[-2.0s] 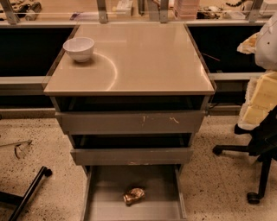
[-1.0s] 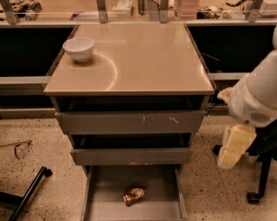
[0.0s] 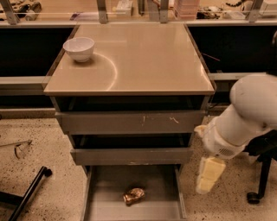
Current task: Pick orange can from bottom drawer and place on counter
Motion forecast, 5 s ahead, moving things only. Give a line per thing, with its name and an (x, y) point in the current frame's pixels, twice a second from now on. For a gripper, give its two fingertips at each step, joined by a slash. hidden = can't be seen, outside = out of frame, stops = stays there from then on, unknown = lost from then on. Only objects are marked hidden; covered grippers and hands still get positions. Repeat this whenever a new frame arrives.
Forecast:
robot gripper: (195, 129)/(201, 192) (182, 143)/(187, 201) (180, 144)/(186, 202) (171, 158)/(177, 211) (161, 171)/(166, 219) (158, 175)/(163, 219) (155, 178)/(161, 219) (149, 184)/(156, 219) (145, 183)/(152, 219) (142, 180)/(148, 219) (142, 179)/(148, 219)

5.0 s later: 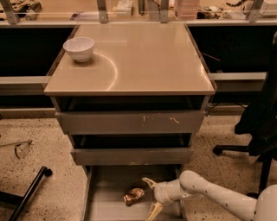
crushed orange can: (134, 196) (134, 196) (134, 196) (134, 196) (134, 196) (134, 196) (134, 196) (134, 196) (134, 196) (136, 197) (143, 195)
robot gripper: (142, 179)/(148, 219) (139, 176)/(146, 216) (138, 175)/(144, 212) (132, 177)/(138, 214) (133, 176)/(137, 213) (133, 176)/(137, 211) (133, 177)/(137, 211) (130, 184)/(132, 205) (129, 189)/(131, 202) (133, 191)/(134, 204) (140, 189)/(141, 203)

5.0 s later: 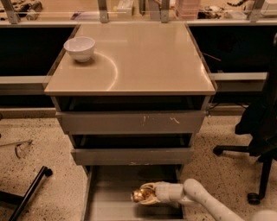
crushed orange can: (143, 195) (151, 191) (153, 191) (155, 181) (156, 164) (155, 155) (157, 151) (165, 132) (167, 114) (169, 95) (166, 72)
robot gripper: (140, 189)/(141, 203) (149, 185)/(149, 200) (151, 185)/(151, 200) (152, 174)/(152, 190) (153, 156)/(153, 174) (151, 147)/(151, 164) (153, 142)/(153, 161) (161, 124)/(161, 143) (163, 104)/(163, 125) (164, 85)/(164, 107) (161, 61)/(161, 85)

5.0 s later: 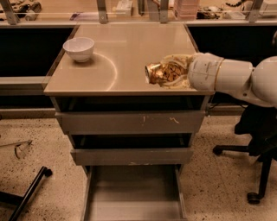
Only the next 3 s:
crushed orange can: (166, 72) (160, 62) (151, 55) (143, 54) (140, 59) (141, 63) (142, 67)
robot gripper: (161, 61)/(161, 85) (155, 51)/(155, 74) (146, 45)/(148, 68) (137, 45)/(141, 66) (135, 49)/(140, 69) (137, 53)/(142, 73) (138, 57)/(143, 77)

